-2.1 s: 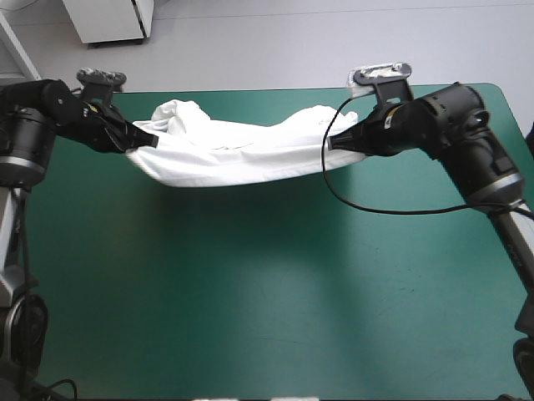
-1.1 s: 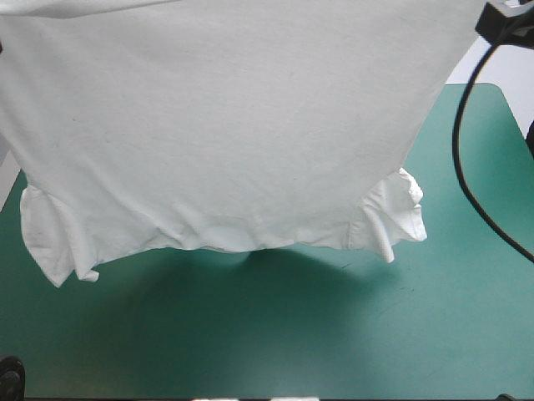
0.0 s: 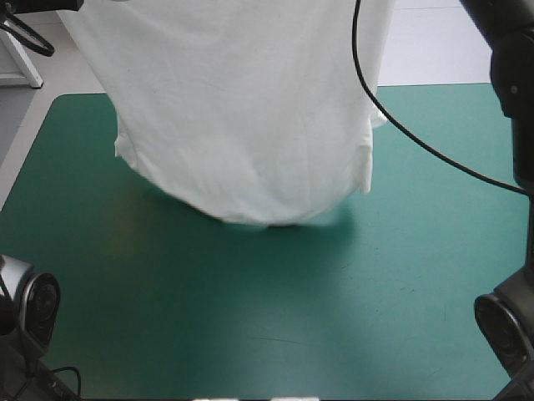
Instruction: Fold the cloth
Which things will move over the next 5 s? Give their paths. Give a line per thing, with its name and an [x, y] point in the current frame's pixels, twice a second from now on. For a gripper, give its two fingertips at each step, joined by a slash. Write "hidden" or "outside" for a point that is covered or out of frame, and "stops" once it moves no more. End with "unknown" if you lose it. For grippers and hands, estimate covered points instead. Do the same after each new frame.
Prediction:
white T-shirt: [237, 88] [248, 89] [253, 174] [262, 222] [265, 250] [267, 257] [269, 259] [269, 259] [269, 259] [269, 259] [267, 242]
left gripper: outside [114, 50]/[119, 51] [144, 190]/[148, 192] [136, 288]/[140, 290] [132, 343]/[136, 345] [125, 332]/[143, 335] [128, 271]/[151, 276] [142, 216]/[159, 222] [148, 217]/[160, 221] [154, 218]/[160, 220] [150, 188]/[154, 189]
right gripper: outside [363, 44]/[368, 43] [357, 192]/[362, 191] [387, 294]/[392, 293] [398, 363]/[403, 362] [395, 358]/[417, 355] [396, 334]/[422, 329] [393, 318]/[418, 314] [376, 272]/[401, 267] [360, 225]/[383, 221] [358, 180]/[374, 178]

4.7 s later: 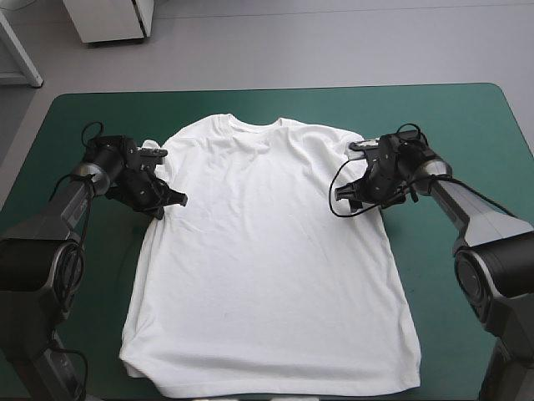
white T-shirt: [269, 259] [265, 227] [257, 172] [254, 138] [253, 110] [253, 96] [264, 135] [271, 171] [272, 204] [273, 237] [272, 239]
left gripper: [156, 218]/[160, 220] [145, 161]/[149, 162] [110, 115]/[114, 116] [86, 95]/[91, 96] [98, 62]/[103, 64] [123, 57]/[127, 58] [149, 127]/[154, 129] [161, 191]/[165, 193] [149, 246]/[154, 247] [137, 300]/[142, 302] [130, 268]/[154, 273]
right gripper: [353, 211]/[375, 208] [363, 153]/[373, 151] [385, 103]/[391, 103] [401, 82]/[407, 81] [387, 58]/[392, 58] [367, 61]/[372, 61] [360, 128]/[365, 128] [363, 189]/[368, 189] [381, 239]/[386, 238] [400, 288]/[405, 288] [389, 262]/[414, 259]

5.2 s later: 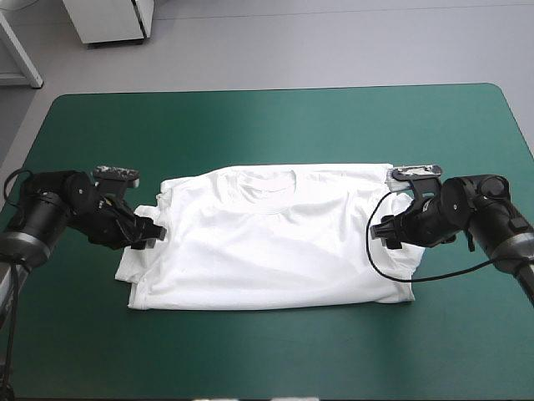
white T-shirt: [272, 239] [272, 239] [272, 239] [273, 239] [253, 240] [249, 241] [253, 241] stops
left gripper: [131, 245]/[154, 248] [108, 222]/[131, 225] [126, 226]/[144, 232] [142, 230]/[149, 233] [129, 224]/[134, 226] [136, 219]/[140, 221] [164, 228]/[172, 231] [166, 242]/[188, 249] [144, 258]/[166, 263] [122, 275]/[144, 277] [104, 288]/[125, 288]
right gripper: [389, 248]/[413, 245] [390, 252]/[414, 249] [391, 254]/[415, 251] [391, 255]/[416, 251] [391, 254]/[416, 250] [389, 250]/[413, 247] [386, 246]/[411, 243] [386, 246]/[410, 243] [386, 241]/[405, 239] [386, 237]/[400, 235] [387, 233]/[396, 231]

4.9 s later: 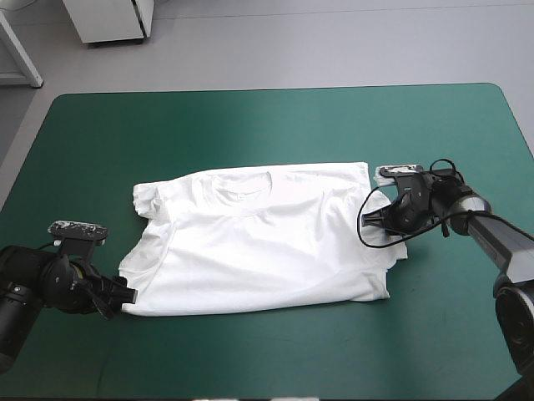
white T-shirt: [255, 241] [255, 241] [254, 241] [253, 241] [253, 241] [253, 241] [253, 241] [256, 240] [256, 240] [255, 228] [255, 201]
left gripper: [104, 289]/[126, 289] [102, 285]/[124, 285] [103, 280]/[126, 280] [103, 281]/[126, 281] [102, 286]/[125, 286] [114, 291]/[136, 292] [131, 295]/[152, 297] [147, 295]/[155, 297] [147, 296]/[152, 298] [142, 272]/[147, 273] [144, 209]/[149, 210]
right gripper: [386, 233]/[396, 231] [388, 231]/[393, 230] [373, 232]/[379, 231] [324, 256]/[336, 253] [353, 268]/[375, 262] [376, 303]/[401, 296] [383, 314]/[408, 308] [363, 303]/[388, 297] [357, 298]/[373, 295] [356, 265]/[361, 264] [342, 196]/[347, 195]

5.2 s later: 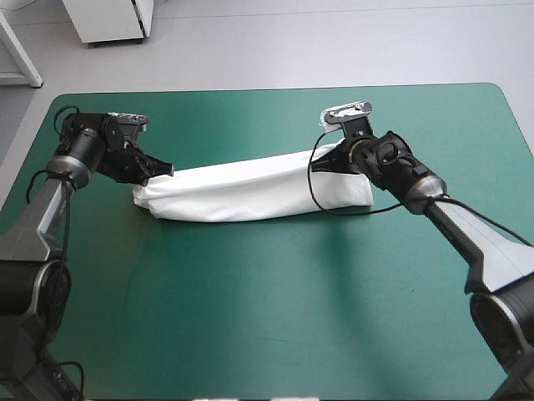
white T-shirt: [255, 189] [253, 190] [253, 187] [253, 187] [253, 187] [250, 187] [254, 185] [263, 181] [264, 180] [248, 178] [238, 182]
left gripper: [145, 183]/[150, 184] [153, 179]/[158, 180] [136, 147]/[155, 150] [199, 178]/[209, 181] [233, 196]/[238, 198] [240, 199]/[245, 201] [255, 202]/[260, 204] [277, 207]/[282, 209] [251, 191]/[256, 193] [190, 184]/[195, 185] [171, 191]/[176, 193]
right gripper: [336, 167]/[341, 166] [327, 173]/[342, 171] [333, 151]/[354, 148] [357, 161]/[373, 162] [355, 177]/[368, 179] [342, 183]/[349, 186] [337, 166]/[341, 170] [335, 140]/[339, 143] [335, 137]/[339, 140] [280, 136]/[284, 140] [266, 165]/[275, 164]

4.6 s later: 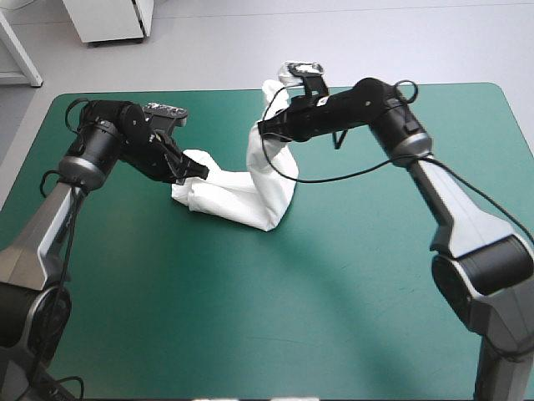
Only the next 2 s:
white T-shirt: [244, 177] [236, 184] [228, 190] [227, 190] [276, 190]
left gripper: [179, 183]/[184, 185] [170, 193]/[175, 195] [161, 203]/[166, 205] stops
right gripper: [269, 136]/[273, 140] [265, 171]/[275, 169] [261, 205]/[278, 199] [261, 203]/[267, 201] [314, 193]/[319, 192]

